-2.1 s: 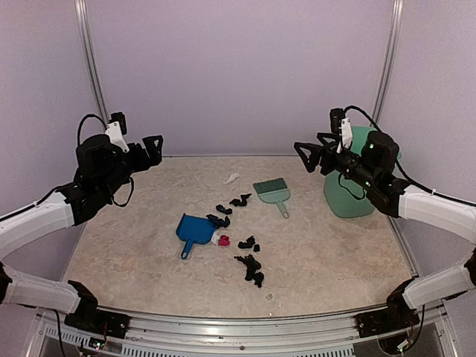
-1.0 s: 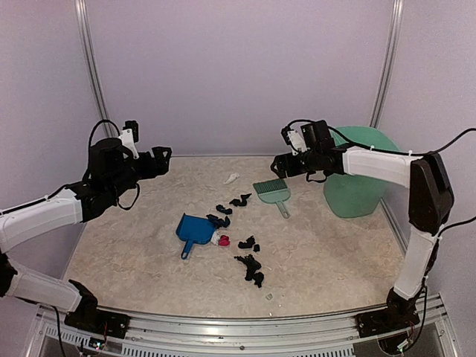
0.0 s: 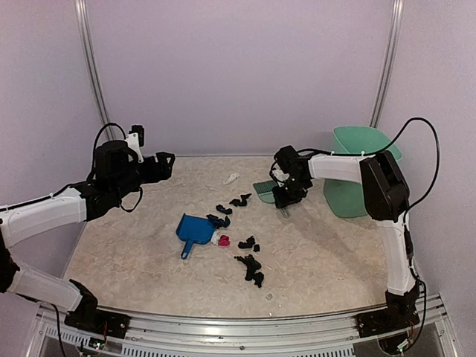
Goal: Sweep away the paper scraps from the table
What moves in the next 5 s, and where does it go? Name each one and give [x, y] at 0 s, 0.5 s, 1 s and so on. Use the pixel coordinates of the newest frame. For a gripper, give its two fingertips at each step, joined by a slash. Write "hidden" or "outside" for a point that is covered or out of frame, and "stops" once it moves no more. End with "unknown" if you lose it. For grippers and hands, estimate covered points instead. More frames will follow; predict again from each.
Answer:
green hand brush: [273, 193] [272, 193] [266, 177] [262, 152] [260, 132] [262, 120] [264, 125] [261, 132] [257, 136] [257, 137] [252, 140]
robot's left gripper: [149, 160]/[173, 157] [150, 160]/[174, 157] [157, 159]/[181, 157] [177, 158]/[201, 160] [186, 153]/[210, 159] [193, 151]/[218, 159] [216, 158]/[235, 168] [230, 156]/[245, 164] [235, 157]/[247, 162] [240, 157]/[245, 159] [236, 160]/[238, 161]
robot's right gripper: [277, 207]/[284, 204] [279, 205]/[283, 204] [273, 191]/[278, 191] [265, 170]/[269, 170] [261, 153]/[264, 155] [258, 139]/[261, 141] [253, 144]/[255, 148] [247, 147]/[249, 153] [243, 153]/[245, 158] [243, 152]/[244, 158] [243, 151]/[247, 166]

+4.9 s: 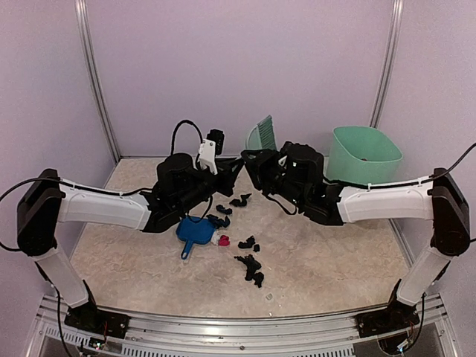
green hand brush: [258, 141] [210, 137] [162, 147] [139, 153] [131, 155] [131, 155] [133, 157] [135, 158] stops
black paper scrap: [213, 219] [213, 219] [213, 219] hidden hidden hidden hidden hidden [199, 210] [197, 208] [196, 208]
navy paper scrap: [222, 222] [222, 222] [222, 222] hidden hidden hidden hidden hidden [208, 212] stops
robot's left gripper: [239, 160]/[241, 161] [196, 154]/[198, 154] [146, 163]/[148, 163] [131, 171]/[133, 170] [123, 173]/[125, 173] [123, 174]/[125, 174] [125, 175]/[127, 175] [127, 177]/[129, 176] stops
robot's right gripper: [243, 153]/[246, 164] [246, 160]/[261, 167] [221, 184]/[238, 179] [185, 229]/[201, 219] [175, 251]/[196, 243] [172, 253]/[198, 248] [176, 250]/[193, 246] [200, 256]/[212, 249] [207, 251]/[222, 238] [202, 244]/[215, 232] [196, 245]/[208, 235]

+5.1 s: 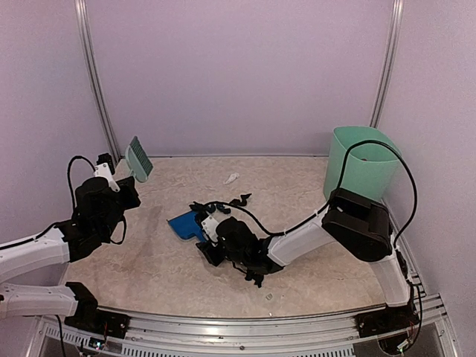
green hand brush: [137, 161] [138, 161] [138, 161] [138, 162] [142, 163] [157, 166] [165, 169] [185, 154] [218, 152] [235, 168] [242, 181]
blue dustpan: [188, 227] [188, 227] [185, 227] [196, 223] [235, 219] [268, 214] [264, 212] [272, 210] [265, 216] [260, 216] [261, 216]
long white paper scrap: [231, 178] [231, 178] [231, 178] [231, 178] [231, 178] [231, 178] [231, 178] [231, 178] [231, 178] [232, 179] [244, 190]
black paper scrap: [196, 208] [196, 208] [185, 209] [181, 214] stops
navy paper scrap: [207, 209] [207, 209] [196, 207] stops
robot's left gripper: [129, 179]/[131, 178] [130, 179]/[132, 178] [130, 179]/[132, 178] [130, 179]/[132, 178] [135, 180]/[137, 180] [150, 177]/[152, 177] [157, 179]/[159, 179] [183, 162]/[185, 162] [212, 156]/[214, 157] [228, 173]/[230, 174] [238, 186]/[239, 187]
robot's right gripper: [197, 246]/[209, 236] [196, 240]/[203, 234] [198, 238]/[201, 236] [208, 231]/[212, 228] [255, 220]/[258, 217] [282, 217]/[285, 215] [278, 218]/[282, 216] [285, 217]/[288, 214] [278, 222]/[281, 219] [274, 221]/[276, 219] [274, 223]/[277, 220]

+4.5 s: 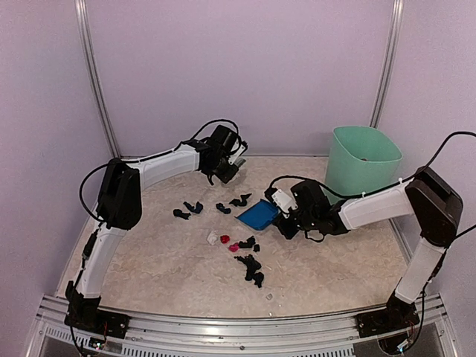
green hand brush: [234, 167] [241, 180] [248, 194] [255, 198] [239, 179] [212, 176] [210, 189] [220, 198] [224, 195] [227, 191] [213, 172]
blue dustpan: [260, 216] [261, 216] [262, 216] [265, 218] [266, 216] [261, 218] [250, 216] [248, 216] [248, 217] [248, 217] [254, 211]
long white paper scrap: [231, 178] [243, 189] [255, 200] [270, 207] [273, 206] [267, 207] [254, 206] [249, 203] [250, 203] [251, 203] [256, 195]
twisted black paper scrap: [240, 201] [242, 206] [244, 212] [252, 216] [255, 215] [249, 217] [236, 214] [236, 214] [242, 217] [248, 219] [253, 213]
small dark paper scrap: [224, 209] [224, 209] [224, 209] [224, 209] [224, 209] [224, 209] [224, 209] [230, 211] [237, 211] [245, 211] [250, 205]
robot's left gripper: [226, 171]/[228, 173] [236, 184]/[238, 185] [240, 194]/[241, 195] [247, 198]/[248, 199] [234, 178]/[236, 179] [204, 177]/[206, 178] [202, 191]/[204, 192] [214, 200]/[215, 201] [222, 203]/[224, 204] [216, 192]/[218, 193] [203, 174]/[205, 175]
robot's right gripper: [274, 222]/[276, 219] [274, 222]/[277, 220] [276, 224]/[278, 221] [279, 225]/[282, 223] [281, 224]/[284, 221] [277, 225]/[280, 223] [266, 222]/[269, 219] [263, 221]/[266, 218] [261, 222]/[264, 219] [265, 224]/[267, 221] [271, 218]/[273, 215]

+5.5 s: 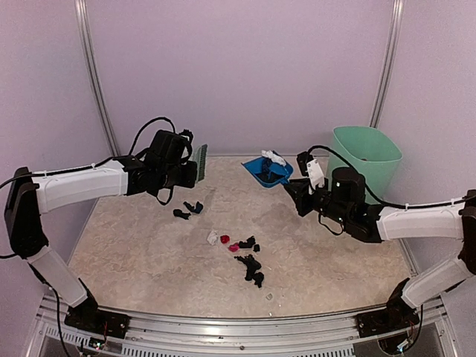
green hand brush: [197, 165] [199, 169] [201, 167] [202, 165] [202, 165] [202, 164] [201, 163] [193, 166] [179, 172] [166, 179] [154, 196]
blue dustpan: [269, 172] [300, 147] [339, 123] [360, 120] [363, 118] [365, 117] [365, 111] [340, 115] [297, 132] [259, 153] [247, 194]
long white paper scrap: [273, 157] [310, 141] [353, 124] [370, 124] hidden hidden hidden hidden hidden hidden hidden
twisted black paper scrap: [268, 175] [300, 148] [339, 123] [364, 120] hidden hidden hidden hidden hidden hidden hidden
small dark paper scrap: [266, 166] [299, 142] [339, 120] [362, 117] hidden hidden hidden hidden hidden hidden hidden
robot's left gripper: [188, 170]/[190, 170] [188, 172]/[191, 172] [190, 172]/[192, 172] [190, 171]/[193, 171] [190, 170]/[192, 171] [190, 170]/[192, 170] [190, 169]/[192, 170] [188, 168]/[190, 168] [175, 171]/[177, 171] [158, 182]/[160, 182] [148, 198]/[150, 198]
robot's right gripper: [286, 185]/[289, 183] [315, 157]/[319, 156] [348, 139]/[352, 140] [370, 134]/[372, 136] [373, 135]/[374, 138] [376, 137]/[375, 140] [374, 137]/[372, 140] [366, 113]/[366, 116] [305, 125]/[306, 126] [282, 157]/[284, 156] [268, 193]/[269, 191]

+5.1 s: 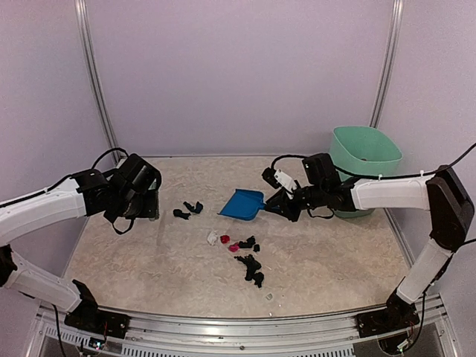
green hand brush: [151, 201] [160, 205] [171, 201] [185, 200] [201, 202] [198, 200] [187, 195] [195, 201] [194, 190] [171, 176] [164, 178]
blue dustpan: [244, 205] [242, 209] [232, 209] [225, 214] [220, 217] [220, 218] [221, 218] [222, 217] [224, 214] [227, 200] [228, 183]
black paper scrap: [181, 214] [181, 214] [184, 214] [193, 215] [209, 216] [213, 218] [213, 218] [216, 218] [219, 218] [220, 204] [220, 186]
navy paper scrap: [193, 208] [193, 208] [194, 208] [199, 208] [215, 209] [220, 213] [222, 212] [224, 212] [227, 210] [230, 196] [233, 178]
robot's left gripper: [146, 205]/[148, 205] [156, 209]/[158, 209] [166, 203]/[168, 203] [182, 199]/[184, 200] [194, 203]/[196, 204] [188, 202]/[190, 203] [169, 195]/[171, 195] [194, 203]/[196, 204] [182, 186]/[185, 187] [157, 187]/[159, 187] [154, 184]/[156, 184]
robot's right gripper: [266, 207]/[268, 204] [260, 210]/[261, 207] [249, 210]/[250, 207] [242, 216]/[243, 213] [238, 218]/[239, 215] [239, 221]/[240, 218] [240, 221]/[241, 218] [241, 221]/[242, 218] [244, 220]/[245, 217] [244, 206]/[246, 203] [257, 176]/[260, 173]

